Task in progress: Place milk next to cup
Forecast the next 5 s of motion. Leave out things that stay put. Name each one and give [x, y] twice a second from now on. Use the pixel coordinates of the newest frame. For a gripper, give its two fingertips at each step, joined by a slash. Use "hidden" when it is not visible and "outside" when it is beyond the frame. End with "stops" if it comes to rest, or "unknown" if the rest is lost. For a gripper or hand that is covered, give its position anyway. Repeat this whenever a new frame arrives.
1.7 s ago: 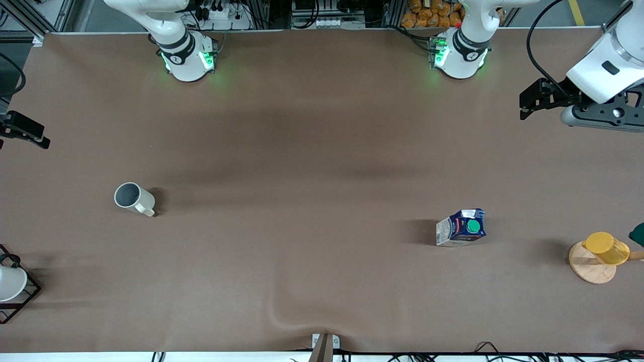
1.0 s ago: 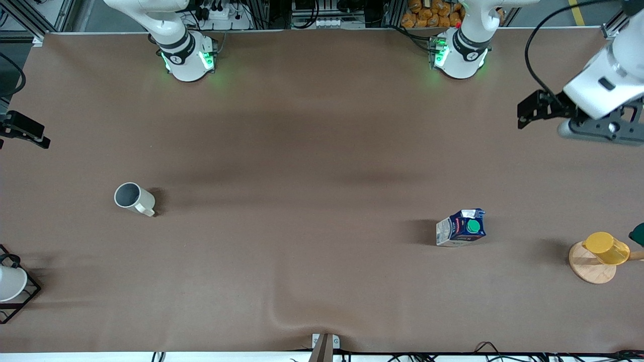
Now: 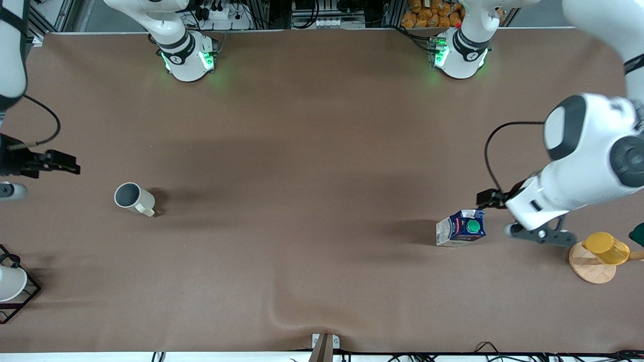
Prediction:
light grey mug: [134, 198] [134, 198] [134, 198] [135, 198] [146, 197] [158, 196] [192, 197] [262, 197] [310, 199] [319, 199] [319, 199]
blue and white milk carton: [461, 227] [461, 227] [461, 227] [462, 228] [473, 231] [484, 234] [481, 234] [478, 233] [477, 232] [446, 211] [405, 183]
robot's left gripper: [481, 207]/[516, 213] [461, 219]/[494, 226] [454, 217]/[485, 223] [460, 219]/[477, 222] [469, 223]/[481, 225] [492, 224]/[505, 226] [487, 221]/[500, 222] [482, 220]/[495, 220] [482, 219]/[495, 220] [477, 216]/[489, 216] [428, 186]/[440, 185]
robot's right gripper: [39, 174]/[77, 170] [65, 195]/[97, 192] [80, 205]/[109, 199] [93, 209]/[114, 201] [110, 204]/[117, 201] [131, 197]/[132, 197] [169, 192]/[171, 192] [249, 185]/[250, 186] [308, 190]/[308, 190] [301, 189]/[311, 196] [231, 189]/[258, 205]

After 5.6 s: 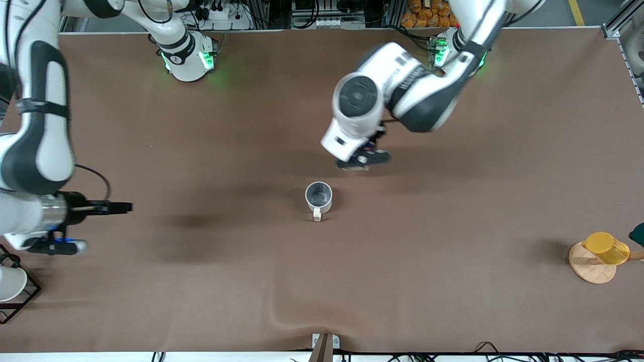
blue and white milk carton: [358, 152] [320, 152] [320, 161] stops
robot's left gripper: [349, 140]/[361, 138] [310, 141]/[321, 139] [315, 152]/[325, 150] [315, 154]/[325, 153] [316, 158]/[326, 156] [307, 161]/[329, 158] [302, 145]/[334, 142] [395, 189]/[430, 177] [493, 185]/[532, 178] [560, 122]/[608, 125] [551, 102]/[598, 108]
robot's right gripper: [98, 205]/[128, 207] [38, 185]/[70, 183] [41, 131]/[76, 131] [50, 132]/[86, 132] [40, 136]/[78, 136] [37, 137]/[75, 137] stops

